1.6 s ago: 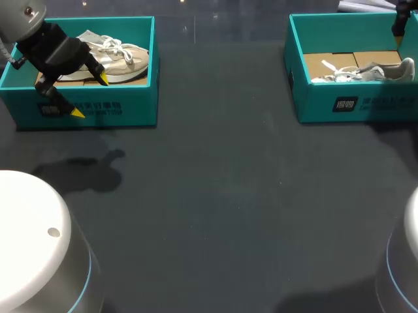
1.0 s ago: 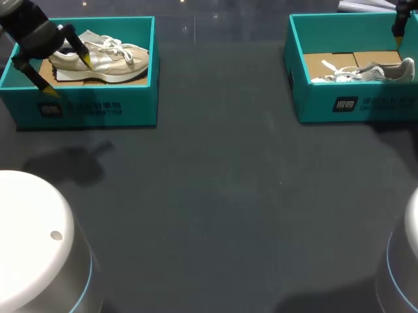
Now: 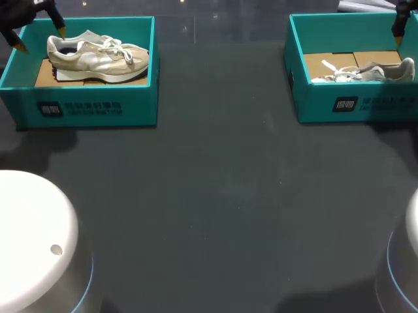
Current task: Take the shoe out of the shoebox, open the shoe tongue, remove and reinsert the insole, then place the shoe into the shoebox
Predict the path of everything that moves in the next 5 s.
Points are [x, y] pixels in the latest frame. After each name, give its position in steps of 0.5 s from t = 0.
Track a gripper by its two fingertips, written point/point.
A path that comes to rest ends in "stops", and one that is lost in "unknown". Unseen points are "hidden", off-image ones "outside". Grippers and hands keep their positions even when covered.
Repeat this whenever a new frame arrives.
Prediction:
robot's left gripper: [60, 38]/[27, 50] [58, 32]/[24, 40] [53, 32]/[21, 39] [52, 28]/[19, 34] [51, 27]/[19, 32] [53, 31]/[23, 35] [58, 35]/[28, 38] [58, 38]/[28, 39] [62, 47]/[33, 47] [63, 49]/[34, 50] [66, 48]/[37, 49]

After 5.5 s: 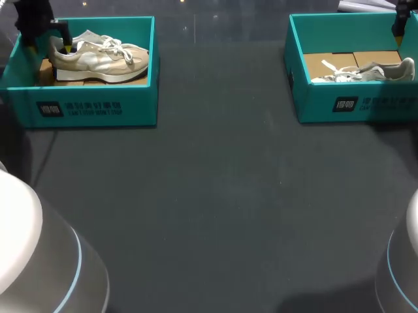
beige sneaker: [98, 59] [98, 59] [100, 59] [99, 58] [95, 49] [89, 34] [81, 19] [71, 1] [48, 2] [41, 3] [43, 4]
robot's left gripper: [66, 52]/[38, 52] [67, 56]/[42, 56] [61, 58]/[48, 58] [56, 58]/[49, 57] [51, 56]/[46, 56] [44, 49]/[40, 49] [36, 30]/[31, 30] [27, 10]/[22, 11] outside outside outside

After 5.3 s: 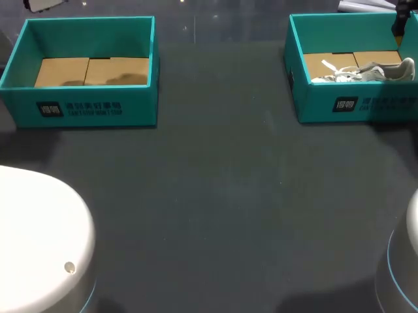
beige sneaker: [44, 4] [93, 2] [96, 3] [118, 24] [140, 46] [160, 71] [178, 94] [194, 115] [212, 147] [218, 162] [221, 174]
robot's left gripper: outside [37, 6]/[30, 7] [38, 9]/[32, 9] [60, 28]/[53, 28] [69, 43]/[63, 42] [84, 56]/[77, 56] [113, 100]/[107, 100] [120, 108]/[114, 107] [144, 141]/[138, 140] [149, 164]/[143, 163] [152, 169]/[146, 168]

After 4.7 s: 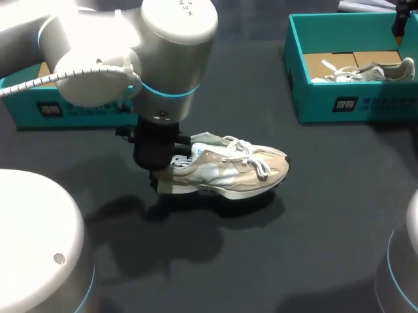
beige sneaker: [218, 166] [223, 180] [228, 193] [230, 197] [230, 200] stops
robot's left gripper: [150, 163]/[144, 163] [156, 176]/[150, 175] [163, 188]/[157, 188] [166, 192]/[161, 191] [168, 193]/[162, 192] [168, 196]/[163, 195] [178, 194]/[159, 192] [186, 181]/[148, 186] [171, 169]/[134, 182] [149, 164]/[118, 188] [143, 160]/[122, 190]

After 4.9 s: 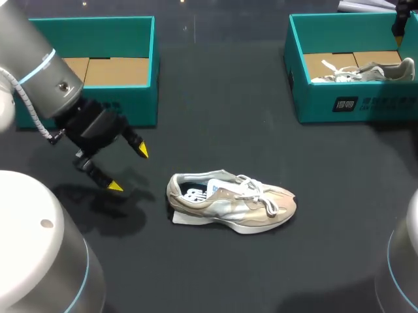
robot's left gripper: [143, 159]/[121, 189] [138, 169]/[123, 201] [134, 172]/[121, 204] [120, 183]/[113, 215] [123, 185]/[117, 216] [134, 182]/[130, 213] [138, 184]/[134, 215] [147, 185]/[146, 216] [160, 184]/[160, 214] [169, 187]/[168, 217] [172, 187]/[171, 217]

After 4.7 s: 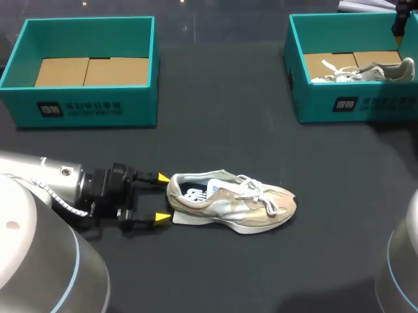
robot's left gripper: [170, 187]/[169, 217] [174, 187]/[172, 217] [179, 186]/[177, 216] [184, 185]/[182, 215] [191, 186]/[188, 215] [195, 187]/[193, 217] [198, 190]/[196, 217] stops
robot's right gripper: [398, 45]/outside [398, 45]/outside [398, 45]/outside [398, 45]/outside [398, 45]/outside [398, 45]/outside [398, 45]/outside [398, 45]/outside [398, 45]/outside [398, 45]/outside [390, 51]/outside

